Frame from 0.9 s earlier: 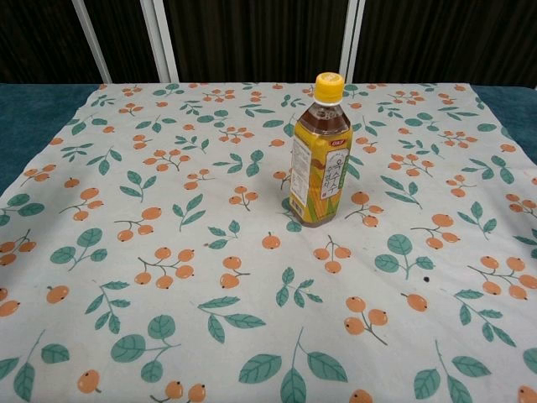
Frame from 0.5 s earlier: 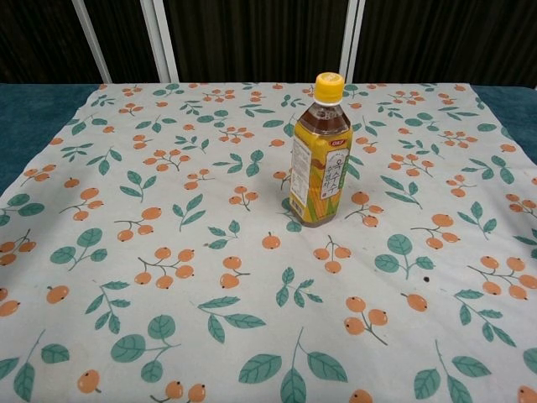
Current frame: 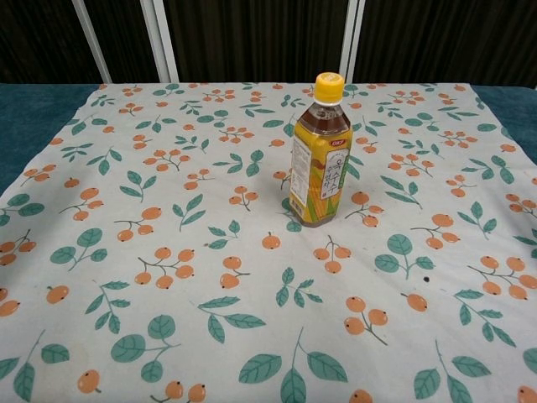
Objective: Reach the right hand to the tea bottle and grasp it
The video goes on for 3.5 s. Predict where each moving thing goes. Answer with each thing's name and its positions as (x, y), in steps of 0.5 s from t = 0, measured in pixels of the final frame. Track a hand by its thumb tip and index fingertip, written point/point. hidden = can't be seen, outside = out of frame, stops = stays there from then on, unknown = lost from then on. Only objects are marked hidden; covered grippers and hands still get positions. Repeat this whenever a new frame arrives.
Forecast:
tea bottle with yellow cap and label: (320, 158) (320, 158) (320, 158) (320, 158) (320, 158) (320, 158) (321, 144) (360, 79)
black five-fingered robot hand: outside outside (482, 211)/(477, 133) (408, 199)/(411, 129) (354, 202)/(355, 131) (325, 198)/(328, 135) (316, 177)/(325, 125) (354, 115)/(368, 63)

